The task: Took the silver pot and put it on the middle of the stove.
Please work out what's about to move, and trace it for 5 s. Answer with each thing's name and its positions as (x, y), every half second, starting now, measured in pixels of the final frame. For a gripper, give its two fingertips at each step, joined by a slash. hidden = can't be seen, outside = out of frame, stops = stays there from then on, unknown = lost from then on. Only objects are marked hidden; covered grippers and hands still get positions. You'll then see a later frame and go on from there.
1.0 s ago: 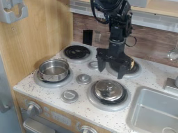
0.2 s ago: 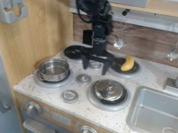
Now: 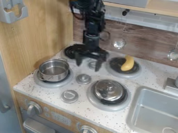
silver pot: (54, 70) (54, 70) (54, 70) (67, 66) (81, 61) (92, 58) (94, 60) (95, 65) (94, 69) (95, 70) (96, 70)
black robot gripper: (78, 66)/(96, 71) (68, 69)/(84, 74) (62, 72)/(79, 76) (77, 68)/(89, 72) (92, 64)/(99, 67) (104, 62)/(107, 65) (105, 65)/(107, 68) (105, 70)/(107, 73) (103, 72)/(106, 78) (98, 69)/(107, 79) (93, 64)/(111, 71)

